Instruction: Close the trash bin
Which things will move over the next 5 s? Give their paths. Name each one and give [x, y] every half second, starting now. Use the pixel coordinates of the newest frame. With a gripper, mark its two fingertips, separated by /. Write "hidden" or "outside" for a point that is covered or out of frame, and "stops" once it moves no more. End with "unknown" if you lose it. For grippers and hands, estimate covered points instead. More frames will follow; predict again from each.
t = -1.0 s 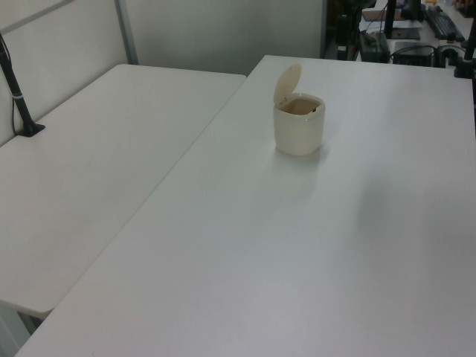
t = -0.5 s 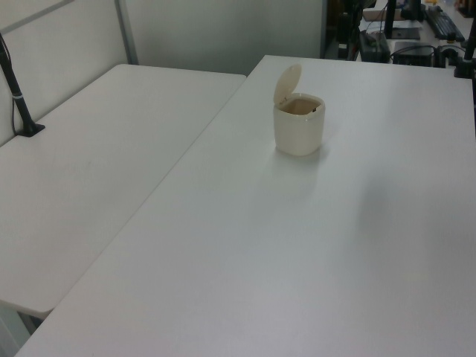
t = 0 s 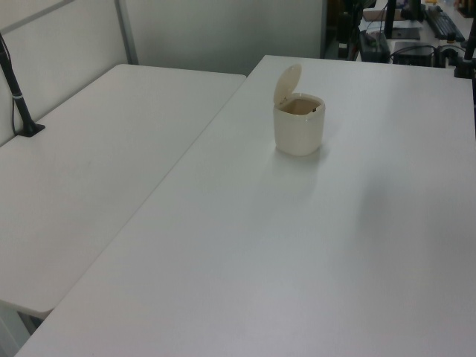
cream trash bin lid: [287, 84] [287, 84] [287, 84] [287, 84] [287, 84] [292, 87] [297, 100] [298, 105] stops
gripper: [351, 43]/[343, 57] [348, 52]/[345, 58] [344, 55]/[344, 55] [306, 50]/[306, 50] [284, 55]/[284, 55] [296, 74]/[296, 74] [309, 96]/[309, 96] [309, 104]/[309, 104] [308, 95]/[308, 95] [336, 69]/[336, 70] [348, 56]/[339, 69]

